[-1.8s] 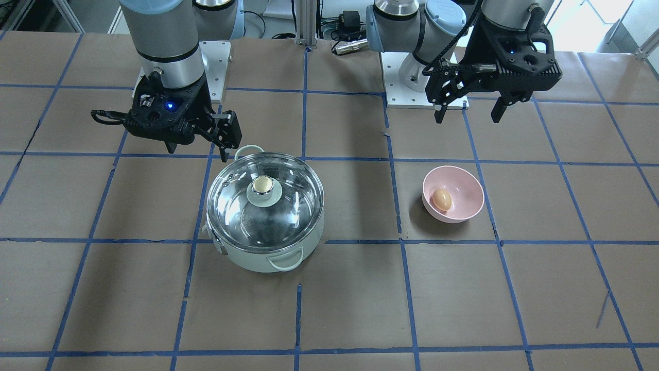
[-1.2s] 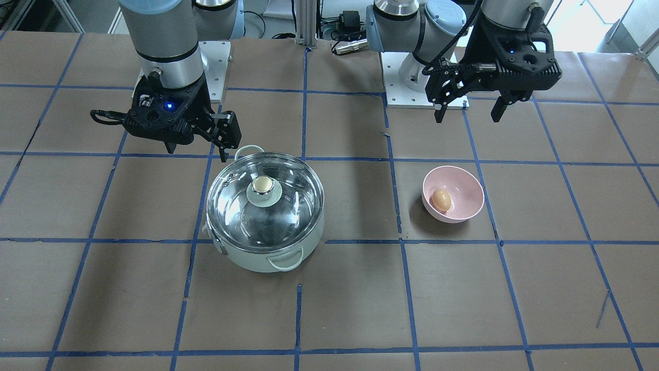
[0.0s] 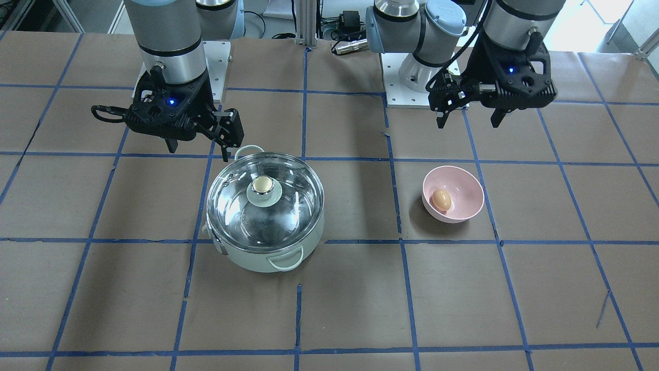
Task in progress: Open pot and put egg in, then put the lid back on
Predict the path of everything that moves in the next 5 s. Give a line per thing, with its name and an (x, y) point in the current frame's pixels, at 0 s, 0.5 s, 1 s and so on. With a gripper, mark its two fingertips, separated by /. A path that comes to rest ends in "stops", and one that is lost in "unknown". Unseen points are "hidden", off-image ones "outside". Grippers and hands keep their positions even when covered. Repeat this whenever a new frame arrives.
glass pot lid: (265, 201) (265, 201) (265, 201) (265, 201) (265, 201) (263, 203) (242, 207) (202, 211) (158, 215) (123, 214) (118, 214)
robot's left gripper: (492, 130)/(445, 131) (496, 169)/(457, 168) (474, 191)/(438, 189) (467, 199)/(433, 197) (467, 200)/(433, 198) (471, 198)/(437, 198) (468, 196)/(434, 194) (467, 196)/(434, 193) (465, 195)/(432, 194) (462, 197)/(431, 196) (454, 199)/(436, 199)
robot's right gripper: (227, 161)/(178, 152) (245, 167)/(198, 159) (293, 179)/(248, 175) (290, 180)/(246, 178) (287, 182)/(247, 181) (278, 186)/(256, 186) (257, 193)/(233, 192) (225, 197)/(200, 195) (155, 196)/(128, 195) (127, 196)/(100, 196) (126, 196)/(99, 196)

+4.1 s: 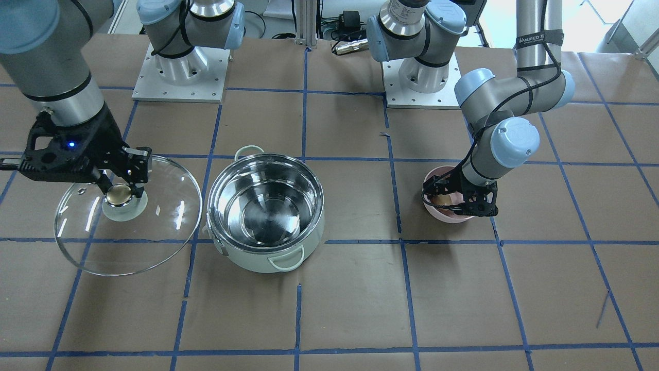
brown egg: (443, 200) (445, 201) (447, 202) (450, 203) (453, 203) (450, 203) (362, 192) (329, 198) (299, 205) (299, 217) (299, 224)
robot's left gripper: (464, 196)/(431, 195) (461, 198)/(431, 197) (453, 199)/(437, 199) (457, 202)/(440, 201) (477, 211)/(458, 210) (464, 201)/(443, 199) (377, 192)/(354, 187) (325, 203)/(304, 197) (313, 206)/(293, 199) (314, 205)/(285, 196) (324, 200)/(288, 189)
robot's right gripper: (142, 196)/(116, 195) (126, 196)/(99, 196) stops

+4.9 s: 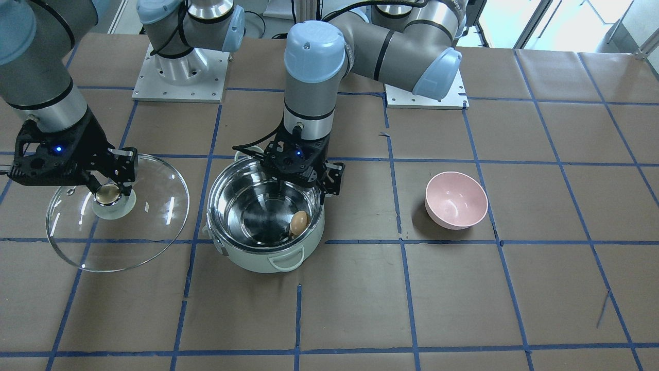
glass pot lid: (117, 212) (175, 203) (230, 195) (244, 197) (259, 200) stops
robot's left gripper: (320, 202)/(284, 190) (420, 169)/(373, 164) (481, 107)/(431, 107) (493, 102)/(442, 102) (498, 109)/(448, 108) (506, 106)/(455, 106) (510, 110)/(459, 111) stops
robot's right gripper: (129, 194)/(102, 194) (158, 187)/(132, 186) (246, 177)/(222, 175) (273, 183)/(250, 181) (274, 182)/(251, 181) (275, 183)/(253, 183) (275, 185)/(253, 184) (275, 185)/(252, 184) (283, 184)/(241, 182) (254, 196)/(205, 193) (214, 179)/(162, 175)

